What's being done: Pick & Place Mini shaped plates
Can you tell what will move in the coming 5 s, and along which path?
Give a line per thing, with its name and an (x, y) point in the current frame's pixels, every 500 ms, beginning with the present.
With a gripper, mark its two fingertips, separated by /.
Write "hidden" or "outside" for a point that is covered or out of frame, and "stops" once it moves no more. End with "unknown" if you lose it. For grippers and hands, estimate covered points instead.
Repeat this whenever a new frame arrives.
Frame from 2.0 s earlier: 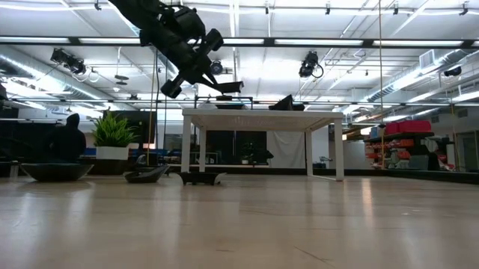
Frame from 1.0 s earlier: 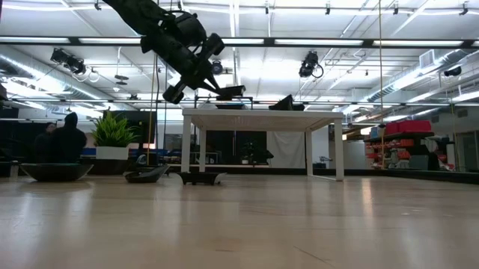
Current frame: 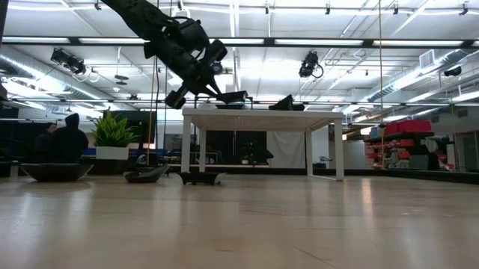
robot's left gripper: (224, 100)/(224, 99) (221, 103)/(222, 102) (221, 103)/(222, 101) (222, 101)/(226, 96) (224, 96)/(228, 91) (232, 75)/(236, 68) (200, 122)/(207, 117) (178, 151)/(190, 144) (179, 165)/(202, 152) (178, 183)/(199, 173) (179, 184)/(198, 176)

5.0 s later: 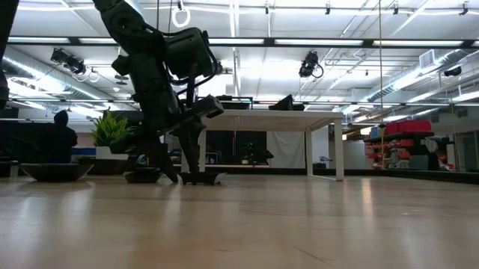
black square mini plate: (201, 178) (201, 178) (201, 178) (202, 178) (202, 178) (215, 153) (231, 123) (236, 92) (230, 67) (232, 63) (233, 74)
robot's left gripper: (179, 184)/(197, 176) (179, 184)/(197, 177) (186, 181)/(201, 174) (187, 184)/(193, 181) (190, 182)/(191, 182) (200, 172)/(201, 171) (231, 135)/(233, 134) (225, 96)/(225, 95) (221, 75)/(222, 75) (223, 66)/(224, 65) (229, 78)/(230, 77)

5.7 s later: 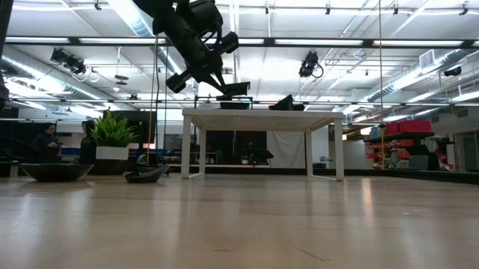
black square mini plate: (235, 89) (231, 96) (231, 97) (232, 96) (234, 101) (236, 105) stops
robot's left gripper: (227, 94)/(228, 93) (223, 101)/(224, 100) (223, 101)/(224, 100) (224, 101)/(225, 100) (224, 101)/(228, 98) (223, 101)/(231, 95) (215, 99)/(223, 93) (201, 87)/(209, 81) (171, 99)/(181, 92) (130, 118)/(138, 113) (135, 137)/(142, 133)

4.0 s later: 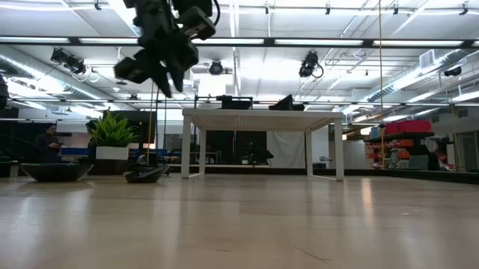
robot's left gripper: (171, 99)/(181, 92) (130, 118)/(138, 113) (135, 137)/(142, 133) (157, 130)/(156, 128) (200, 103)/(191, 105) (195, 121)/(182, 123) (170, 151)/(157, 151) (181, 162)/(168, 162) (178, 166)/(166, 166) (183, 165)/(171, 165) (175, 164)/(162, 163)

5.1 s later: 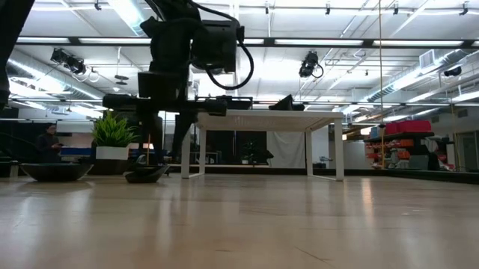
black teardrop-shaped mini plate: (146, 175) (146, 175) (146, 175) (146, 175) (146, 175) (147, 175) (153, 173) (159, 172) (176, 140) (223, 80) (270, 24)
robot's left gripper: (175, 163)/(162, 162) (182, 164)/(169, 164) (173, 171)/(160, 171) (175, 173)/(162, 173) (172, 176)/(160, 175) (168, 175)/(168, 175) (170, 175)/(170, 175) (177, 167)/(177, 167) (187, 141)/(187, 141) (223, 88)/(222, 88) (275, 20)/(275, 20)

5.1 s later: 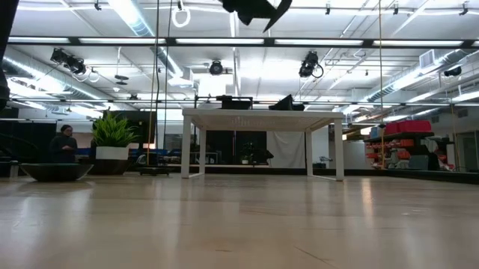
black teardrop-shaped mini plate: (278, 13) (284, 6) (287, 2) (292, 24) (295, 44) (288, 53) (281, 61) (279, 71) (280, 81) (281, 92) (281, 96)
robot's left gripper: (278, 14)/(278, 14) (283, 6)/(283, 6) (286, 7)/(286, 7) (299, 23)/(299, 23) (290, 48)/(290, 48) (290, 57)/(290, 57) (283, 57)/(283, 57) (271, 71)/(271, 71) (274, 84)/(274, 84) (281, 92)/(281, 92) (279, 95)/(279, 94)

